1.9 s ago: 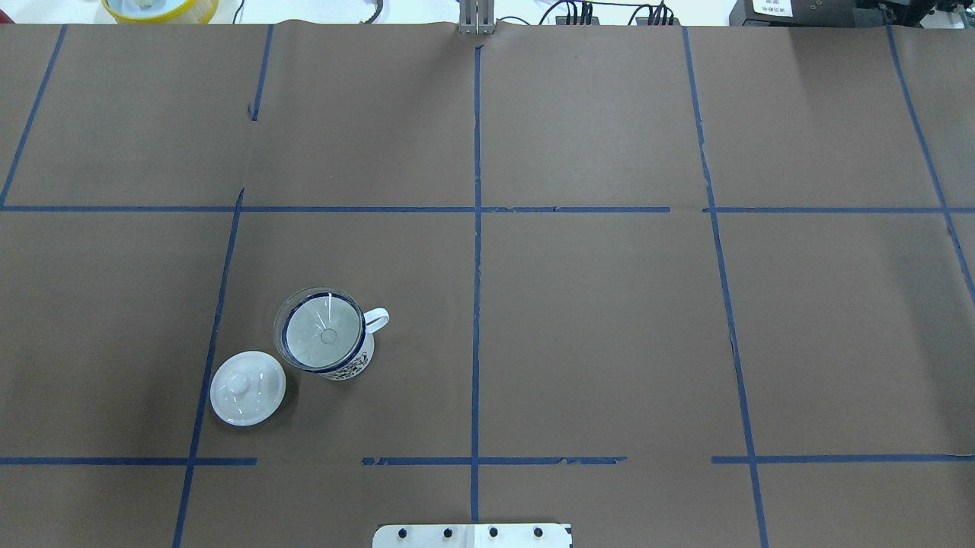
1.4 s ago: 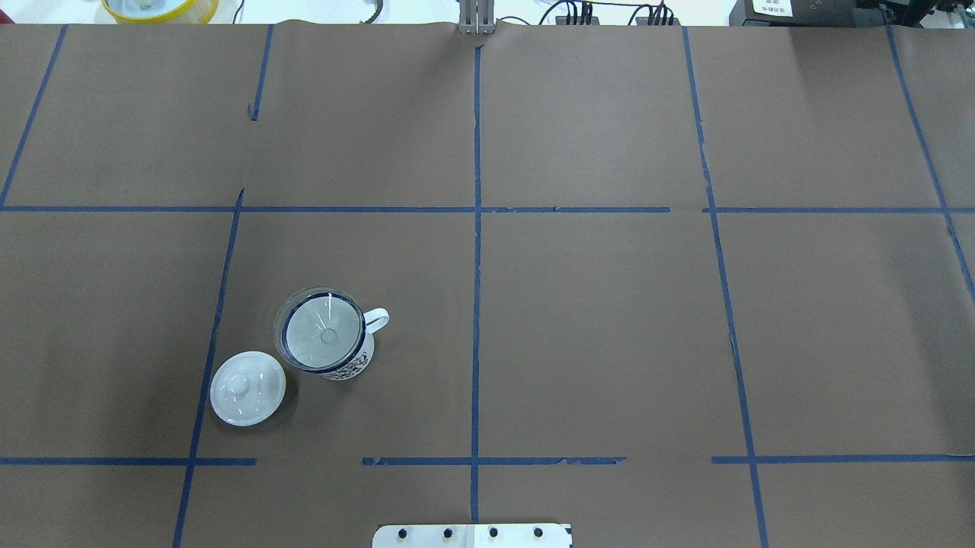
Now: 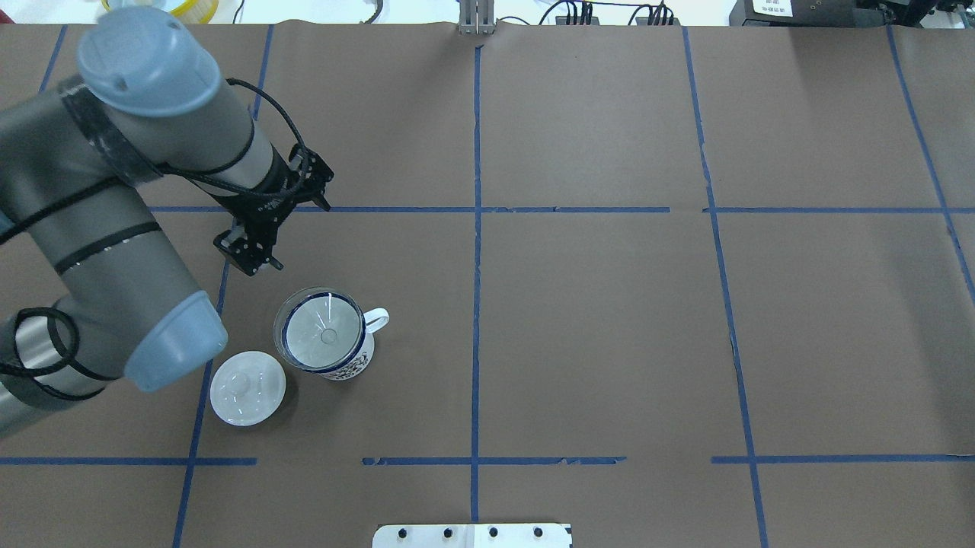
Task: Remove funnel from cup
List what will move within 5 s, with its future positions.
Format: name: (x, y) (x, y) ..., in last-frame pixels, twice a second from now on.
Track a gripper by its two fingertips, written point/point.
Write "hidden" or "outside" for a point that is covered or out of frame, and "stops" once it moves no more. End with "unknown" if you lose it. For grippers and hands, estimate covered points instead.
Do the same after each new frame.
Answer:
clear funnel: (321, 330) (321, 330) (321, 330) (321, 330) (321, 330) (321, 326) (303, 254) (284, 175) (266, 96) (280, 108) (301, 130)
robot's left gripper: (277, 264)/(321, 212) (307, 315)/(349, 265) (315, 313)/(351, 270) (324, 319)/(354, 285) (332, 320)/(354, 294) (349, 302)/(351, 299) (332, 221)/(335, 217) (284, 95)/(286, 91) (274, 53)/(275, 50) (284, 77)/(285, 74) (306, 98)/(307, 95)

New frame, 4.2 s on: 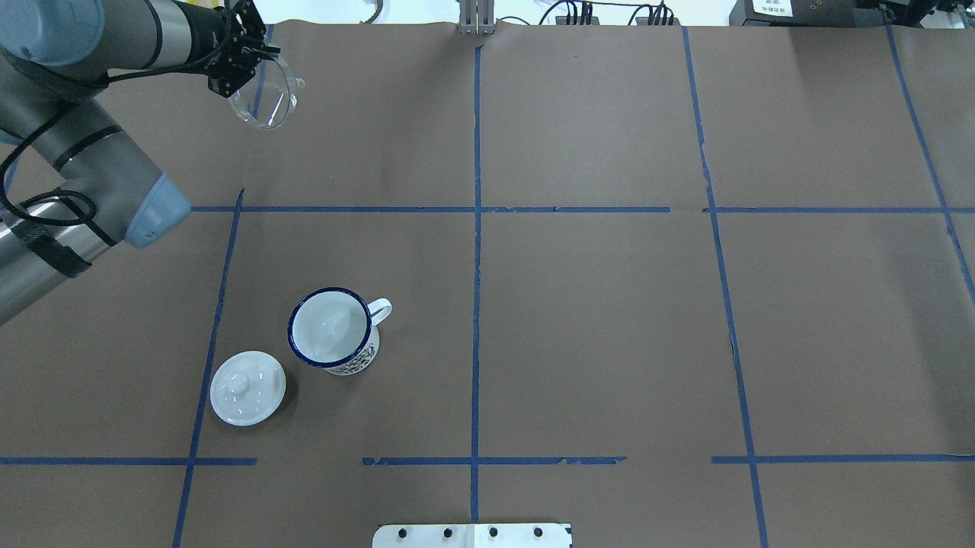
clear funnel: (265, 91) (288, 118) (309, 135) stops
robot's left gripper: (273, 58)/(274, 54) (291, 85)/(292, 82) (310, 101)/(310, 97) (306, 122)/(315, 86) (266, 180)/(296, 135) (175, 254)/(228, 217) (179, 353)/(236, 316) (206, 403)/(260, 365) (216, 410)/(262, 378) (224, 394)/(262, 367) (222, 387)/(259, 360)

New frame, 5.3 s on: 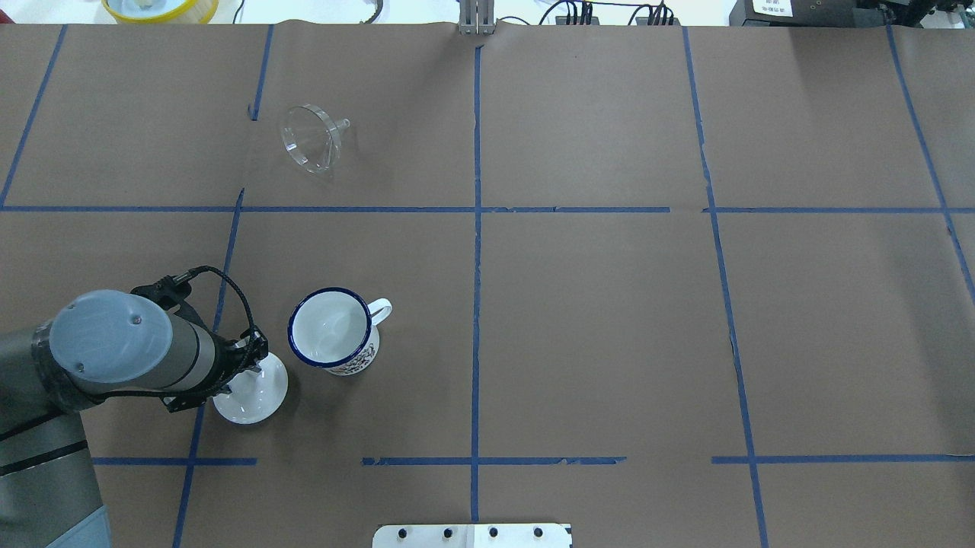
white round lid: (250, 387) (244, 372) (242, 344) (284, 321) (314, 317) (325, 314) (325, 319) (326, 323) stops
robot's left gripper: (224, 389)/(257, 365) (232, 379)/(252, 364) (207, 343)/(227, 325) (262, 320)/(282, 302) (291, 315)/(310, 298) (302, 313)/(321, 296) (304, 318)/(323, 301) (304, 321)/(324, 303) (290, 330)/(332, 293) (283, 333)/(336, 287) (230, 276)/(295, 245)

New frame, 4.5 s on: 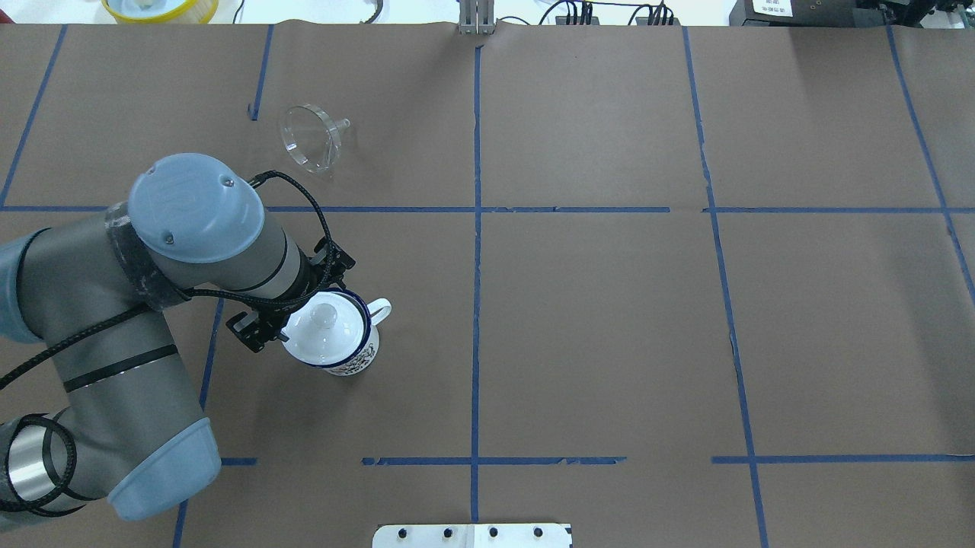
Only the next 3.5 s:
robot's left gripper: (284, 334)/(336, 287) (238, 284)/(302, 251) (84, 185)/(159, 171) outside outside outside outside outside

